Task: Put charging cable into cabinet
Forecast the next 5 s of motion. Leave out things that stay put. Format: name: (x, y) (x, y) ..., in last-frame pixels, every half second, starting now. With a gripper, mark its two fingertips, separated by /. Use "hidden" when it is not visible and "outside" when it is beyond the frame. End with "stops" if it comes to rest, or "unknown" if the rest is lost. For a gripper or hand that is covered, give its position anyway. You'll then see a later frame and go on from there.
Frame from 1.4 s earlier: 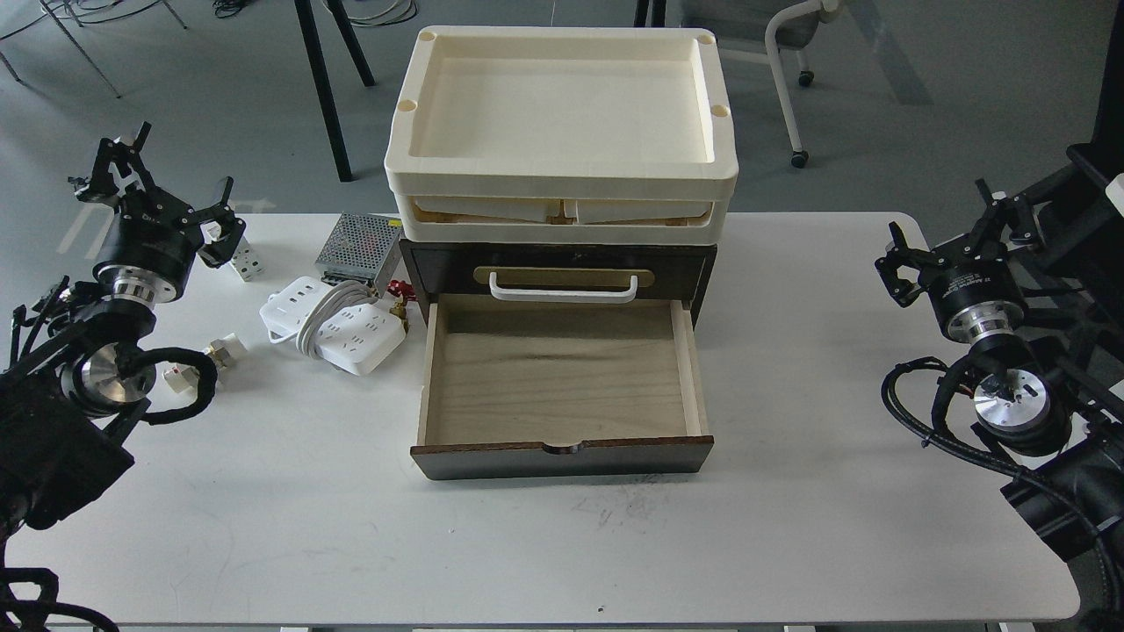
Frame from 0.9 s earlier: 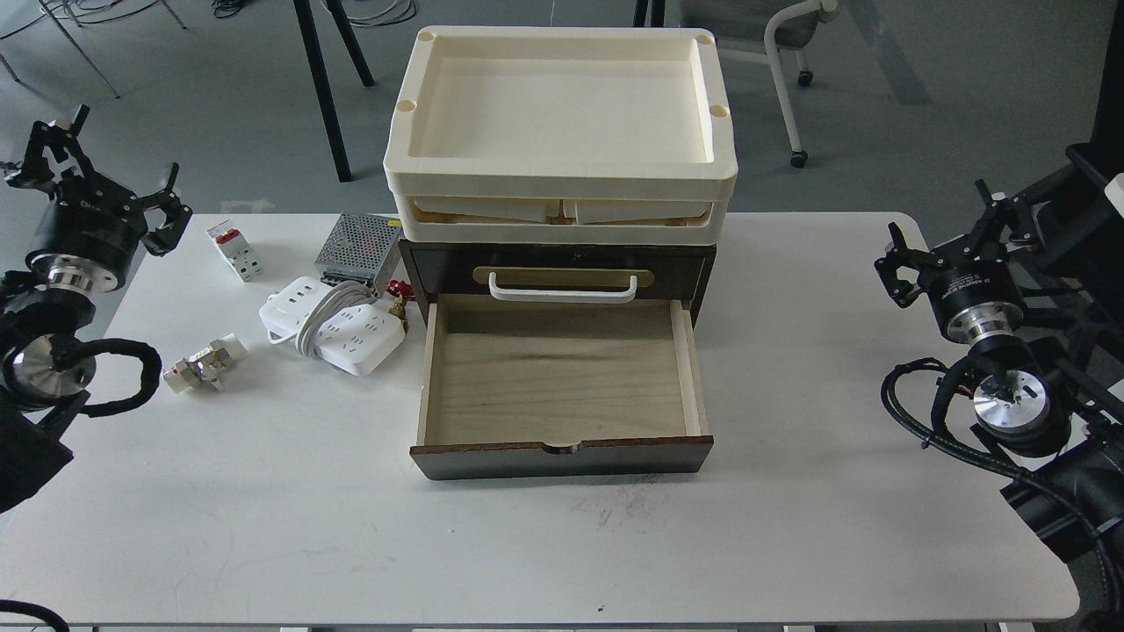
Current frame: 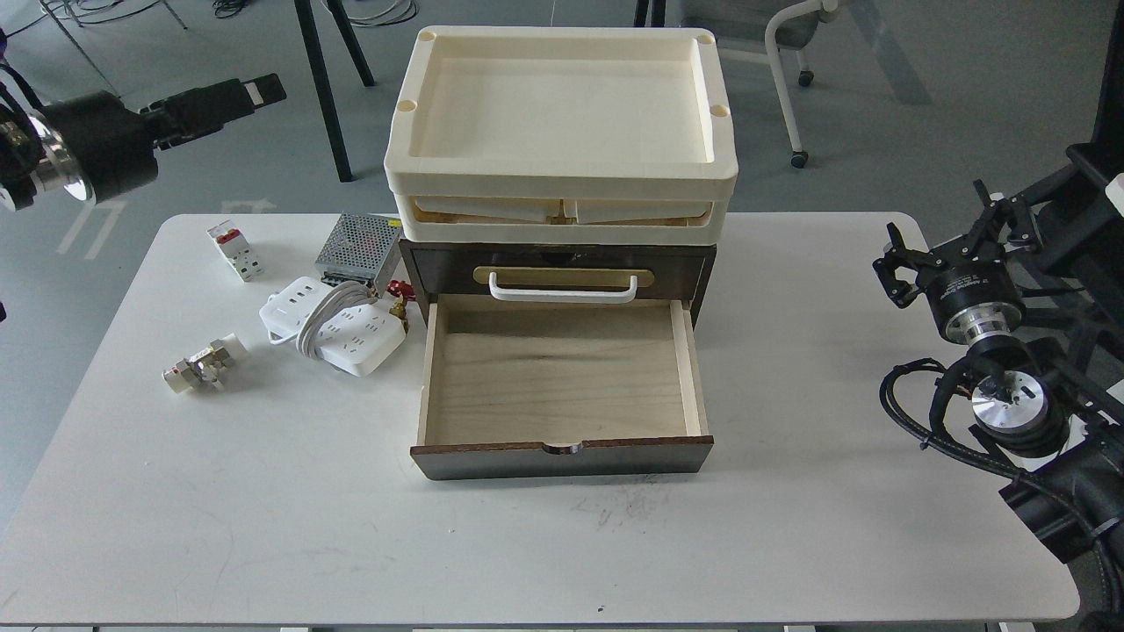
white power strip with coiled cable: (332, 327) (332, 327) (332, 327) (316, 300) (295, 265) (266, 216) (180, 20) (419, 40) (619, 342) (577, 391) (566, 375)
robot's left gripper: (268, 89)/(236, 116) (291, 281)/(245, 251) (335, 320)/(303, 299) (340, 320)/(329, 313) (332, 309)/(330, 308) (258, 218)/(255, 217) (134, 1)/outside outside (617, 305)/(616, 300) (573, 381)/(571, 376) (565, 366)/(563, 361)

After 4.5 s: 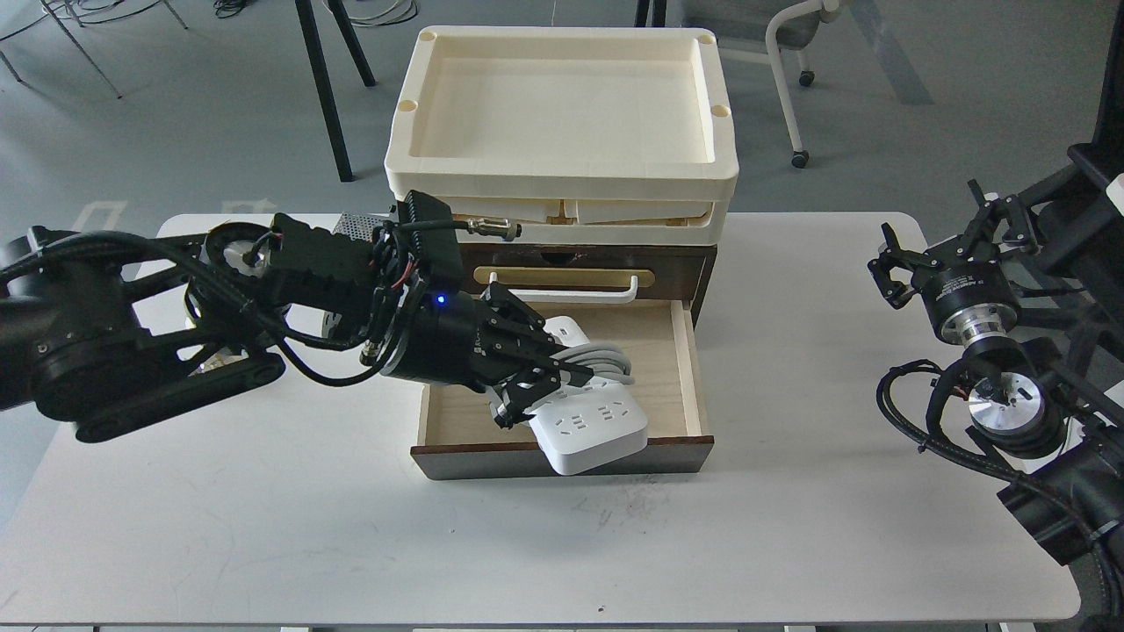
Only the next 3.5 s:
white power strip with coiled cable: (578, 393) (567, 376) (554, 366) (545, 376) (543, 386) stops
robot's left gripper: (581, 380)/(579, 375) (566, 365)/(564, 360) (554, 350)/(551, 345) (550, 374)/(528, 335) (629, 274)/(590, 239) outside outside (153, 88)/(235, 144)
robot's right gripper: (969, 191)/(889, 229) (969, 189)/(889, 227) (968, 189)/(888, 227) (967, 190)/(887, 228) (967, 189)/(887, 227) (967, 191)/(887, 228) (973, 188)/(893, 225) (1013, 182)/(925, 214)

